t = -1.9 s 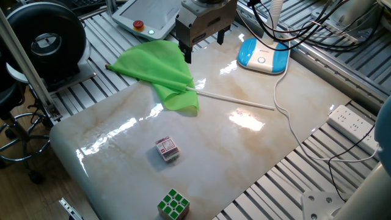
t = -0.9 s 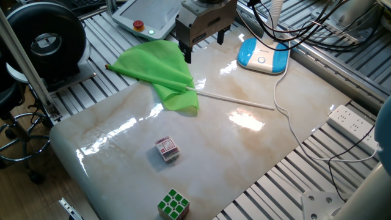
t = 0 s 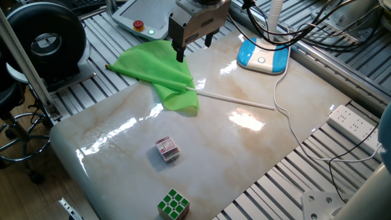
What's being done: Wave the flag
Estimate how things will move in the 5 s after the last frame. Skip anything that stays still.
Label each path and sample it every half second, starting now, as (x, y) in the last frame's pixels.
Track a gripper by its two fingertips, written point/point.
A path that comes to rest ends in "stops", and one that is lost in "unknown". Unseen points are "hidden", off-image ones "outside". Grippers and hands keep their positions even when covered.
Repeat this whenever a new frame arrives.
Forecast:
gripper: (193, 52)/(195, 51) (193, 53)/(195, 52) (196, 56)/(197, 55) (201, 58)/(201, 56) (204, 59)/(204, 57) (205, 62)/(205, 60) (210, 63)/(210, 61) (211, 63)/(211, 61) (211, 63)/(211, 61) (213, 64)/(214, 62) (217, 67)/(217, 65)

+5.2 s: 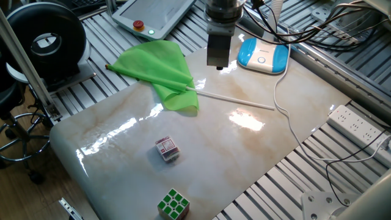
gripper: (219, 67)/(219, 65) (223, 66)/(223, 64) (224, 68)/(224, 67) (224, 74)/(224, 72) (222, 80)/(222, 78) (219, 84)/(220, 83) (217, 89)/(217, 87) (213, 96)/(215, 86) stops

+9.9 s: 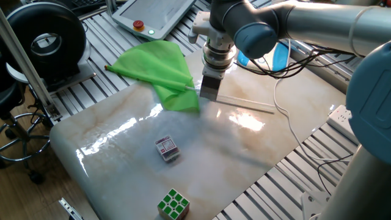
green flag on white stick: (172, 76) (174, 74) (176, 71) (177, 69) (176, 69) (175, 68) (172, 66) (171, 65) (171, 65) (173, 65) (174, 62)
gripper: (211, 94)/(211, 92) (213, 89)/(213, 87) (215, 81)/(215, 79) (216, 70)/(217, 68) (214, 66)/(215, 64) (211, 67)/(211, 65) (206, 64)/(207, 63) (203, 61)/(204, 60) (203, 61)/(204, 59) (206, 61)/(207, 59) (209, 57)/(210, 55)

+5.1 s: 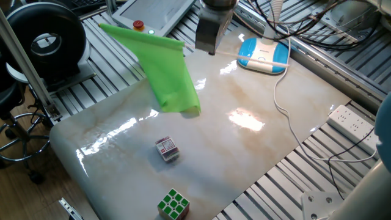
green flag on white stick: (174, 61) (173, 55) (171, 50) (169, 49) (165, 45) (164, 43) (166, 38) (169, 30) (170, 26) (173, 23) (177, 21)
gripper: (211, 52)/(212, 51) (214, 37)/(215, 35) (215, 31)/(216, 29) (212, 30)/(213, 29) (206, 26)/(207, 24) (206, 24)/(207, 22) (211, 14)/(212, 12) outside outside outside outside

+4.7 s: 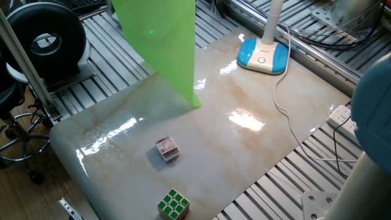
green flag on white stick: (175, 23) (178, 19) (167, 16) (154, 16) (153, 18) (164, 16) (170, 13) (161, 9) (161, 10) (163, 10) (166, 9)

